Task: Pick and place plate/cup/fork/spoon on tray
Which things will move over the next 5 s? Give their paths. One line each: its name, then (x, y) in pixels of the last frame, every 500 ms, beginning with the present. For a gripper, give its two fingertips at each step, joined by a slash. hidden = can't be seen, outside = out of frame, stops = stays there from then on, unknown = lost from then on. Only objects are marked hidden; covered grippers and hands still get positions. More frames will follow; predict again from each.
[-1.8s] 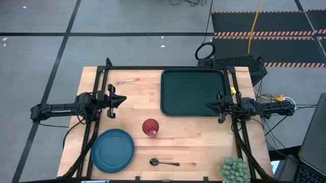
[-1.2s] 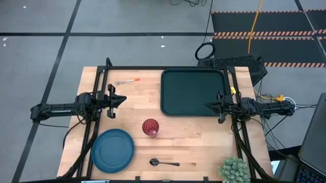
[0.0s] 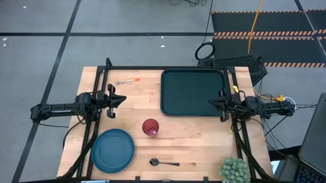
robot's left gripper: (127, 97)/(127, 98) (125, 96)/(125, 97) (125, 90)/(125, 91) (117, 74)/(118, 75) (138, 82)/(138, 83) (145, 88)/(145, 89) (143, 88)/(144, 94) (140, 91)/(141, 100) (147, 99)/(147, 109) (145, 106)/(143, 116) (146, 105)/(145, 115)
robot's right gripper: (208, 101)/(208, 101) (210, 99)/(210, 99) (212, 97)/(212, 97) (220, 89)/(220, 88) (190, 86)/(190, 85) (195, 101)/(195, 101) (194, 107)/(195, 103) (197, 118)/(199, 111) (199, 119)/(201, 113) (198, 119)/(200, 112) (199, 115)/(200, 110)

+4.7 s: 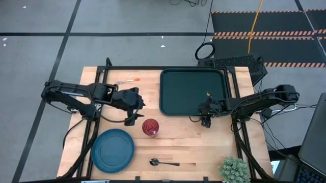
dark green tray: (193, 92) (193, 91) (194, 91) (193, 94) (193, 99) (193, 105) (193, 109) (194, 114) (193, 115) (190, 113) (187, 112)
robot's left gripper: (146, 106)/(144, 116) (146, 105)/(145, 115) (145, 105)/(144, 115) (145, 105)/(144, 115) (145, 105)/(143, 115) (145, 101)/(144, 111) (147, 95)/(147, 105) stops
robot's right gripper: (198, 117)/(200, 110) (199, 114)/(200, 111) (199, 114)/(199, 112) (198, 119)/(198, 117) (197, 125)/(198, 123) (199, 132)/(199, 130) (201, 139)/(202, 137) (200, 144)/(200, 142) (202, 143)/(202, 140) (198, 140)/(198, 138) (196, 137)/(196, 135)

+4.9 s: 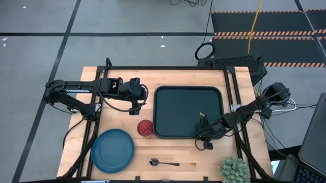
dark green tray: (188, 112) (184, 112) (180, 112) stops
red translucent cup: (146, 129) (142, 131) (137, 133) stops
robot's right gripper: (196, 138)/(196, 135) (193, 135)/(193, 133) (189, 139)/(189, 137) (188, 138)/(188, 136) (187, 138)/(186, 133) (182, 143)/(181, 136) (171, 160)/(169, 153) (165, 170)/(164, 164) (165, 166)/(165, 161) (166, 165)/(166, 160) (168, 161)/(168, 161)

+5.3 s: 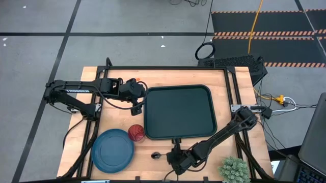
dark metal spoon: (166, 155) (182, 131) (194, 116) (201, 111) (203, 108) stops
robot's left gripper: (144, 94)/(145, 103) (144, 93)/(146, 103) (147, 88)/(150, 98) (155, 97)/(157, 107) (148, 94)/(149, 105) (145, 88)/(149, 99) stops
robot's right gripper: (169, 154)/(169, 154) (188, 127)/(188, 127) (197, 116)/(197, 116) (204, 110)/(204, 110) (205, 108)/(205, 108) (204, 108)/(204, 108) (204, 108)/(204, 108) (204, 109)/(204, 109) (203, 110)/(203, 110) (201, 110)/(204, 110) (200, 110)/(204, 110)

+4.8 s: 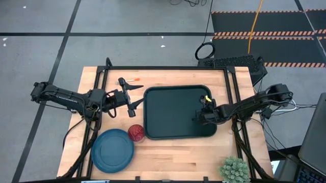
red translucent cup: (136, 133) (136, 133) (136, 133) (136, 133) (136, 133) (136, 133) (136, 133) (136, 133) (136, 127) (137, 119) (139, 109)
robot's left gripper: (144, 86)/(147, 97) (144, 86)/(147, 97) (144, 86)/(147, 97) (143, 85)/(147, 96) (138, 87)/(141, 98) (139, 116)/(139, 120) (135, 124)/(135, 127) (134, 122)/(135, 126) (134, 122)/(135, 125) (131, 117)/(131, 117) (137, 99)/(137, 99)
robot's right gripper: (200, 111)/(204, 110) (201, 110)/(205, 109) (198, 105)/(201, 104) (185, 99)/(186, 93) (186, 86)/(189, 81) (187, 84)/(190, 79) (187, 85)/(189, 80) (186, 86)/(189, 82) stops

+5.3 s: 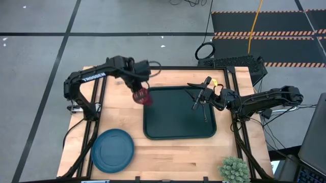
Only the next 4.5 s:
red translucent cup: (143, 97) (147, 92) (153, 91) (151, 89) (150, 90) (152, 90) (152, 91) (153, 92) stops
robot's left gripper: (139, 89)/(139, 89) (142, 87)/(142, 87) (150, 83)/(150, 84) (148, 81)/(148, 82) (148, 82)/(148, 82) (149, 82)/(149, 82) (150, 83)/(150, 83) (150, 84)/(150, 84) stops

